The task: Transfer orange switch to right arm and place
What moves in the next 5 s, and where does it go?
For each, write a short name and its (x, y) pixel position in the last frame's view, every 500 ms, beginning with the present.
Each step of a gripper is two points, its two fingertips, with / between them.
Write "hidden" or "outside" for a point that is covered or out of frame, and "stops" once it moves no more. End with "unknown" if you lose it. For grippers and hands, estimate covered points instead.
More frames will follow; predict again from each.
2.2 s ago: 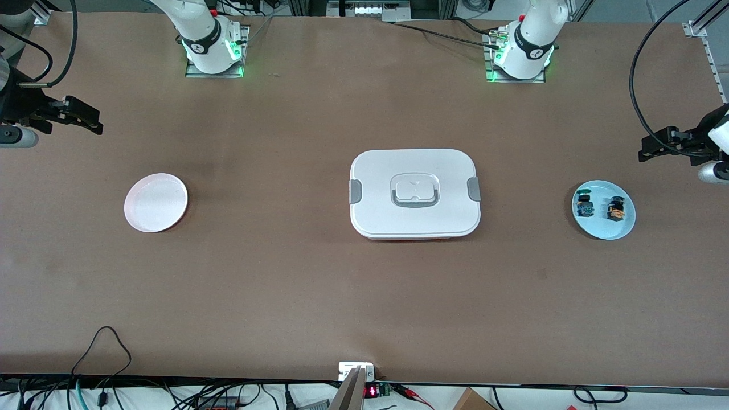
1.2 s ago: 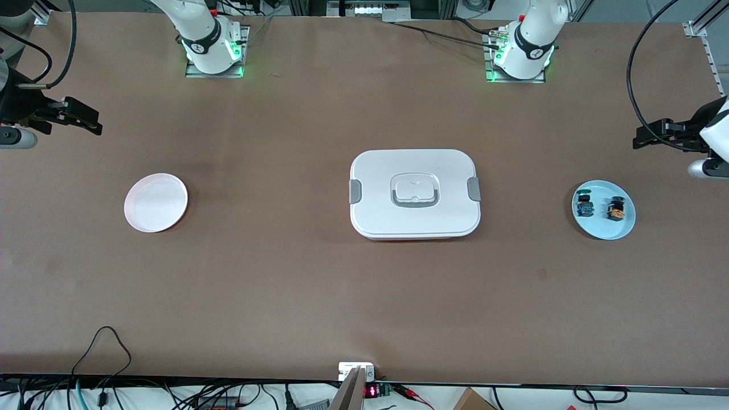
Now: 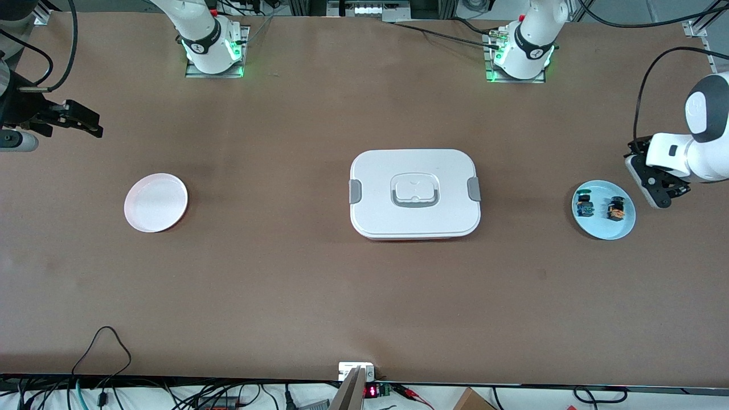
orange and black switch: (616, 208) (616, 208) (616, 208) (616, 208) (616, 208) (616, 208) (617, 210) (621, 212) (624, 209) (572, 198) (473, 182)
robot's left gripper: (628, 156)/(648, 186) (638, 182)/(638, 214) (632, 190)/(623, 217) (626, 193)/(617, 219) (622, 195)/(615, 221) (620, 197)/(613, 223) (618, 201)/(613, 221) (619, 201)/(614, 221) (635, 205)/(633, 227) (582, 177)/(577, 203) (490, 150)/(478, 179)
robot's right gripper: (53, 134)/(98, 135) (52, 136)/(98, 137) (52, 137)/(97, 138) (52, 138)/(97, 138) (52, 138)/(97, 138) (52, 138)/(97, 138) (48, 143)/(94, 144) (46, 143)/(92, 144) (42, 144)/(88, 145) (55, 156)/(101, 157) (66, 159)/(111, 158)

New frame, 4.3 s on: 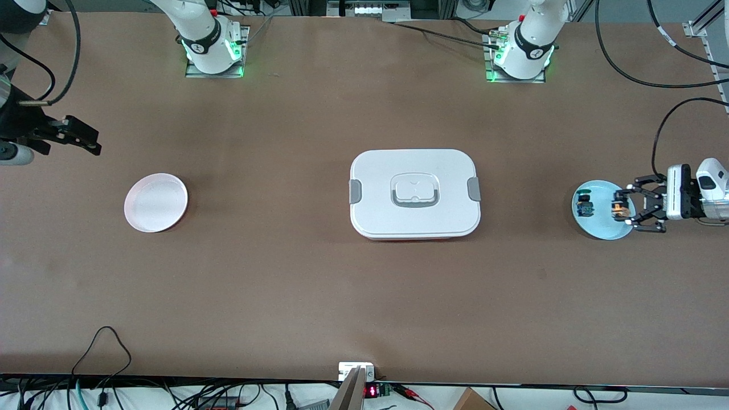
orange and black switch: (620, 206) (521, 190) (422, 173) (330, 155) (271, 126) (261, 119) (256, 115) stops
robot's left gripper: (616, 194)/(615, 218) (534, 162)/(524, 189) (434, 153)/(423, 184) (327, 138)/(321, 171) (266, 111)/(266, 147) (245, 95)/(247, 130) stops
robot's right gripper: (51, 152)/(96, 153) (63, 157)/(109, 157) (69, 156)/(113, 155) (110, 152)/(144, 147) (161, 153)/(182, 143) (211, 153)/(215, 146) (235, 135)/(226, 134) (237, 122)/(225, 124) (242, 116)/(230, 119) (253, 114)/(243, 118) (258, 113)/(249, 117)

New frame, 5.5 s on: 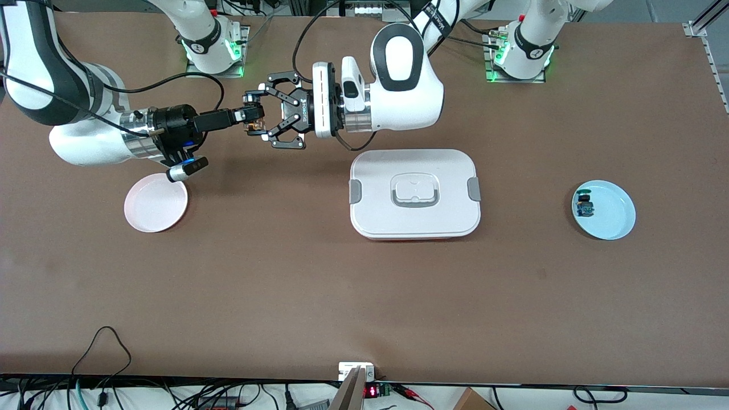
orange and black switch: (254, 112) (257, 111) (257, 110) (243, 117) (231, 123) (212, 137) (186, 159) (166, 177) (158, 186) (156, 191) (155, 196)
robot's left gripper: (245, 98)/(248, 133) (247, 94)/(250, 136) (249, 93)/(253, 139) (269, 112)/(272, 161) (338, 161)/(341, 214) (441, 215)/(438, 263) (530, 240)/(532, 282) (611, 237)/(622, 276) (685, 205)/(722, 245) (684, 133)/outside (656, 109)/(705, 113)
robot's right gripper: (262, 112)/(257, 113) (264, 110)/(260, 111) (266, 109)/(262, 110) (251, 117)/(246, 118) (239, 125)/(235, 124) (219, 136)/(224, 131) (176, 161)/(185, 152) (158, 185)/(166, 174) (144, 198)/(151, 186) (145, 205)/(151, 193) (148, 207)/(153, 196)

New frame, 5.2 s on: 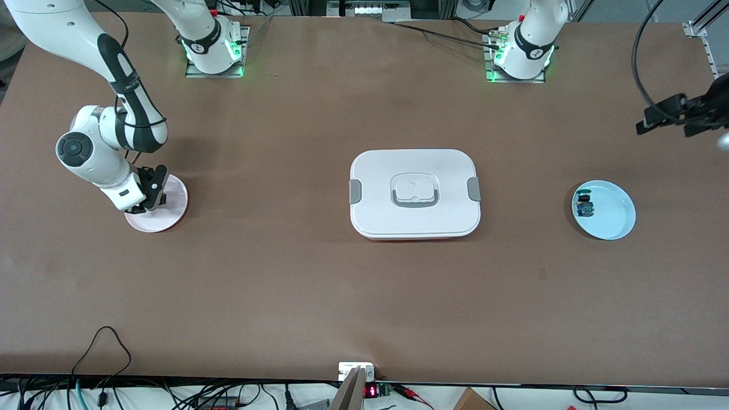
robot's left gripper: (639, 130)/(683, 132) (625, 144)/(668, 145) (627, 144)/(669, 145) (616, 145)/(658, 148) (615, 146)/(658, 148) (627, 146)/(671, 147) (636, 148)/(683, 147) (632, 154)/(678, 152) stops
robot's right gripper: (151, 207)/(155, 195) (151, 209)/(156, 193) (136, 216)/(149, 188) (125, 204)/(148, 179) (140, 184)/(170, 169) (126, 172)/(161, 162) (79, 181)/(122, 172) (51, 166)/(96, 168) (45, 148)/(88, 149) (51, 146)/(94, 148) (37, 132)/(82, 133)

